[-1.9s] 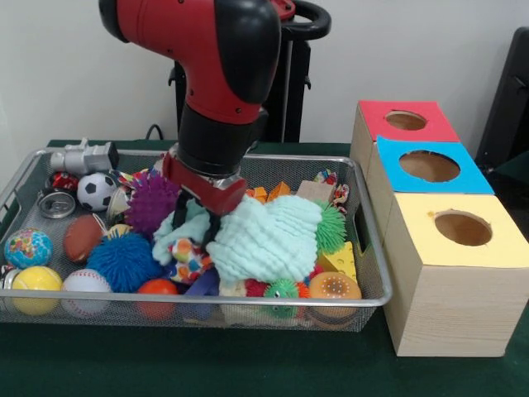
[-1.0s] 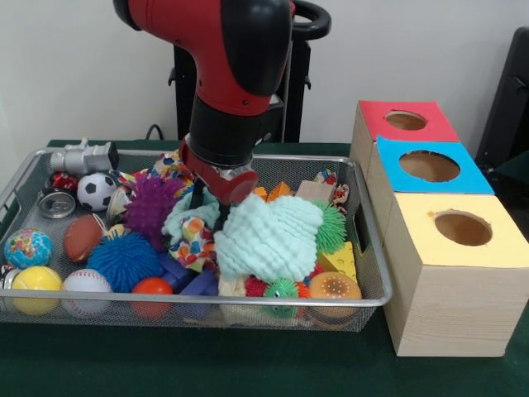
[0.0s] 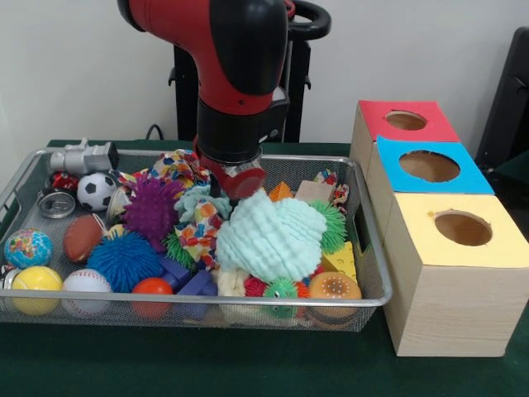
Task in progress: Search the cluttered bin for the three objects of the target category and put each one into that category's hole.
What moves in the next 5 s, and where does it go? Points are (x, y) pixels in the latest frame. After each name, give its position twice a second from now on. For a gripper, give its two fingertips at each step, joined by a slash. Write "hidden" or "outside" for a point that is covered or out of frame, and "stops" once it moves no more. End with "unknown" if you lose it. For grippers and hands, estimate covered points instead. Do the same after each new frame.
mint green cloth: (271, 236) (269, 235) (265, 233) (246, 223) (197, 222) (172, 214) (158, 207) (145, 200) (124, 178) (120, 173) (119, 172)
cream cloth: (237, 254) (236, 252) (235, 252) (234, 251) (234, 249) (233, 246) stops
purple spiky toy: (153, 209) (153, 209) (150, 209) (136, 209) (95, 206) (70, 204) (59, 205) (50, 208) (41, 211) stops
gripper: (225, 224)/(211, 205) (220, 214)/(220, 214) (218, 214)/(218, 214) (180, 211)/(180, 211) (120, 211)/(120, 211) (97, 212)/(97, 212) (79, 211)/(79, 211) (65, 212)/(65, 212) (37, 223)/(37, 223) (33, 226)/(33, 226) (33, 227)/(33, 227)

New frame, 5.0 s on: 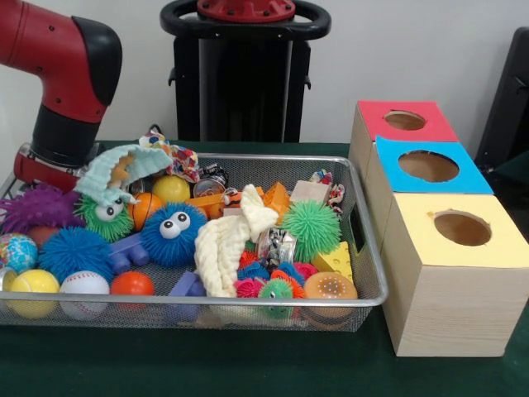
mint green cloth: (119, 172) (120, 171) (121, 179) (121, 179) (124, 180) (141, 187) (155, 192) (157, 192) (151, 191) (147, 190) (144, 190)
purple spiky toy: (39, 211) (38, 211) (35, 217) (33, 220) (33, 221) (38, 223) stops
gripper: (33, 227)/(33, 227) (34, 227)/(34, 227) (34, 227)/(34, 226) (37, 228)/(32, 227) (37, 228)/(32, 227) (55, 234)/(41, 227) (76, 239)/(55, 226) (78, 236)/(56, 221) (76, 205)/(55, 188) (78, 193)/(58, 176) (126, 211)/(105, 195)

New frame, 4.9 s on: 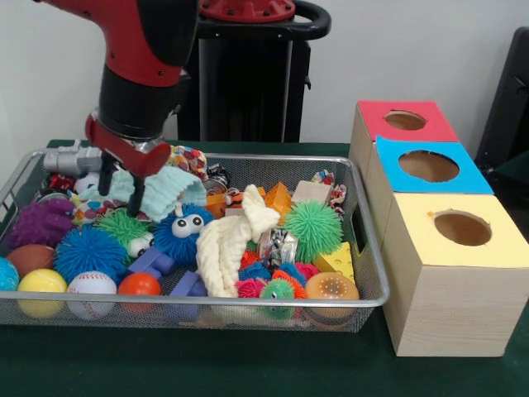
mint green cloth: (145, 190) (144, 190) (144, 190) (144, 190) (144, 190) (144, 190) (144, 190) (144, 190) (135, 181) (108, 167) (76, 162)
cream cloth: (230, 245) (230, 245) (230, 245) (230, 245) (230, 245) (229, 246) (227, 246) (220, 245) (184, 242) (134, 237) (106, 233)
crushed silver can: (278, 247) (278, 247) (278, 247) (278, 247) (278, 247) (278, 246) (278, 245) (272, 243) (261, 241) (249, 237) (242, 234)
gripper: (121, 209)/(100, 193) (157, 236)/(134, 223) (177, 251)/(155, 238) (229, 258)/(206, 246) (270, 265)/(247, 252) (272, 263)/(251, 249) (267, 252)/(247, 237) (254, 251)/(234, 235) (207, 226)/(187, 208) (143, 211)/(124, 190) (100, 209)/(80, 187)

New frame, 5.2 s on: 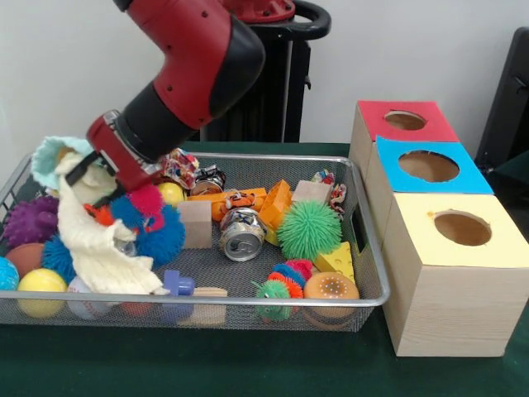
mint green cloth: (62, 162) (45, 167) (39, 172) (43, 175) (56, 175) (71, 175) (86, 170) stops
cream cloth: (100, 232) (86, 234) (81, 237) (86, 240) (95, 241) (111, 238) (123, 227) (124, 228) (123, 230) (123, 231) (123, 234)
crushed clear plastic bottle: (114, 242) (98, 237) (89, 234) (92, 238) (105, 248) (123, 255) (132, 256) (132, 256) (131, 256) (132, 257) (133, 260)
gripper: (86, 206)/(67, 183) (53, 201)/(36, 179) (56, 225)/(40, 204) (60, 230)/(47, 211) (76, 233)/(63, 214) (107, 221)/(93, 203) (153, 187)/(136, 167) (155, 143)/(138, 120) (128, 170)/(110, 147) (96, 240)/(78, 220) (111, 259)/(93, 240)

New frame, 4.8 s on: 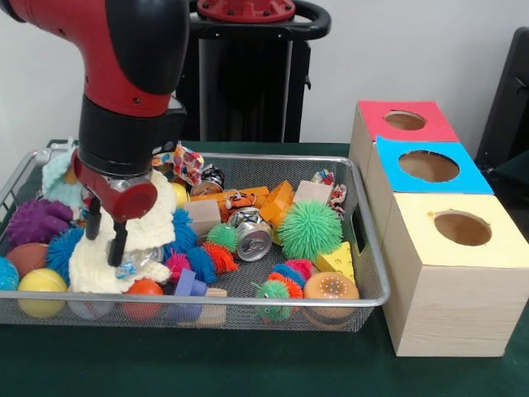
cream cloth: (123, 232) (124, 239) (128, 239) (135, 230) (134, 229) (119, 242) (109, 247) (109, 244) (107, 244) (107, 244) (115, 239)
crushed clear plastic bottle: (132, 258) (135, 263) (139, 263) (144, 261) (144, 261) (141, 265) hidden hidden (124, 257) (124, 256) (129, 256)
gripper: (104, 256)/(86, 236) (127, 267)/(108, 248) (141, 270)/(121, 252) (179, 223)/(159, 203) (179, 188)/(160, 168) (146, 247)/(126, 228) (135, 264)/(116, 245) (134, 240)/(115, 220) (120, 228)/(116, 223) (118, 225)/(118, 225) (124, 218)/(124, 218)

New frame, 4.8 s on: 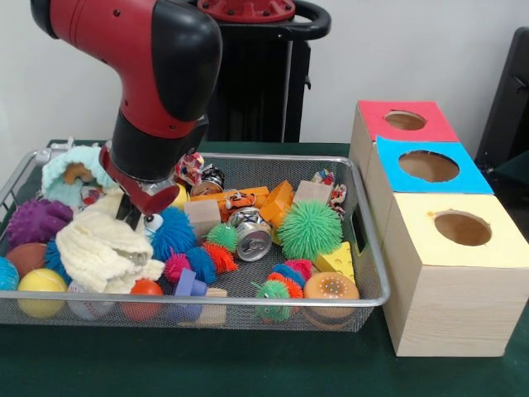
cream cloth: (107, 243) (127, 234) (147, 230) (153, 226) (161, 201) (165, 159) (162, 153) (149, 162) (133, 169) (127, 175) (124, 180)
crushed clear plastic bottle: (124, 256) (136, 256) (151, 256) (158, 253) (147, 267) stops
gripper: (118, 224)/(118, 224) (146, 201)/(146, 201) (169, 185)/(169, 185) (168, 178)/(168, 178) (168, 140)/(168, 140) (162, 91)/(162, 91) (158, 79)/(158, 79) (142, 92)/(142, 92) (120, 105)/(120, 105) (110, 114)/(110, 114) (104, 123)/(103, 123)

